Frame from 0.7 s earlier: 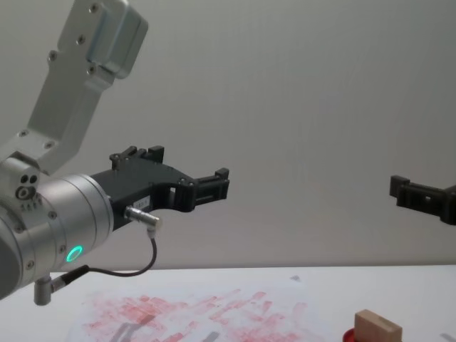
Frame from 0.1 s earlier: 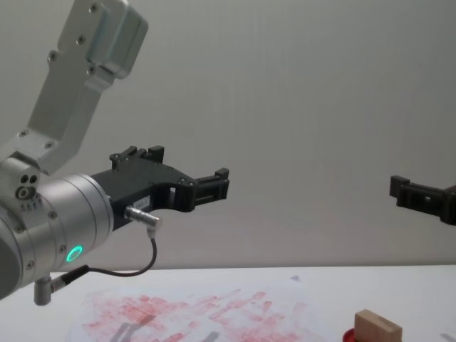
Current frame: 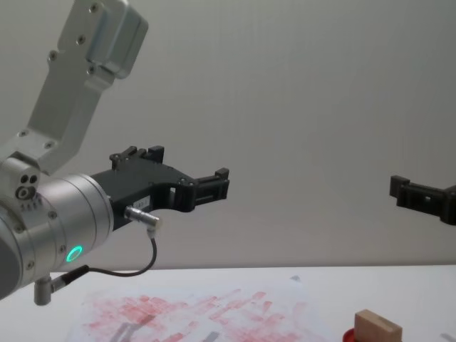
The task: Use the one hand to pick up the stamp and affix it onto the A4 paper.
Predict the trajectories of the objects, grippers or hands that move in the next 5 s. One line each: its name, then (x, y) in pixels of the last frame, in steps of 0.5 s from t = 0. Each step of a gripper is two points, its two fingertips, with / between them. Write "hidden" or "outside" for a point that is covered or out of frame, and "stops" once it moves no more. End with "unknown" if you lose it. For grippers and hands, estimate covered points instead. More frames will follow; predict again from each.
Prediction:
wooden stamp: (378, 331) (378, 331) (378, 331) (378, 331) (378, 331) (378, 331) (378, 331) (378, 331) (375, 332) (368, 327) (337, 300)
robot's right gripper: (388, 189)/(451, 178) (388, 189)/(451, 178) (389, 191)/(452, 179) (409, 222)/outside (407, 281)/outside (377, 316)/(432, 297) (350, 334)/(401, 313) (346, 338)/(386, 320) (356, 334)/(373, 327) (359, 334)/(370, 329) (331, 293)/(342, 287)

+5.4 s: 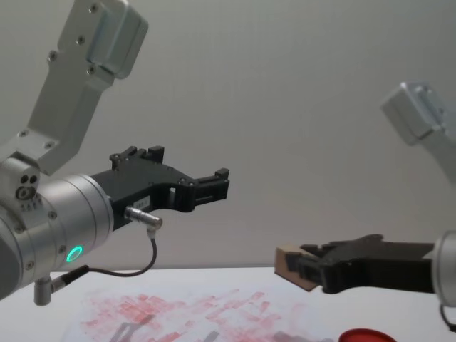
wooden stamp: (296, 268) (266, 311) (262, 293) (258, 275) (254, 256) (329, 244) (379, 283) (385, 314) (376, 329) (371, 331) (371, 331)
red-stained A4 paper: (195, 317) (195, 317) (190, 316) (186, 316) (182, 315) stops
robot's right gripper: (285, 265)/(295, 259) (254, 309)/(264, 303) (237, 340)/(246, 333) (229, 337)/(238, 330) (242, 254)/(252, 248) (322, 228)/(333, 223) (374, 283)/(385, 278) (382, 319)/(392, 313) (364, 330)/(373, 324) (346, 337)/(369, 322) outside/(376, 317)

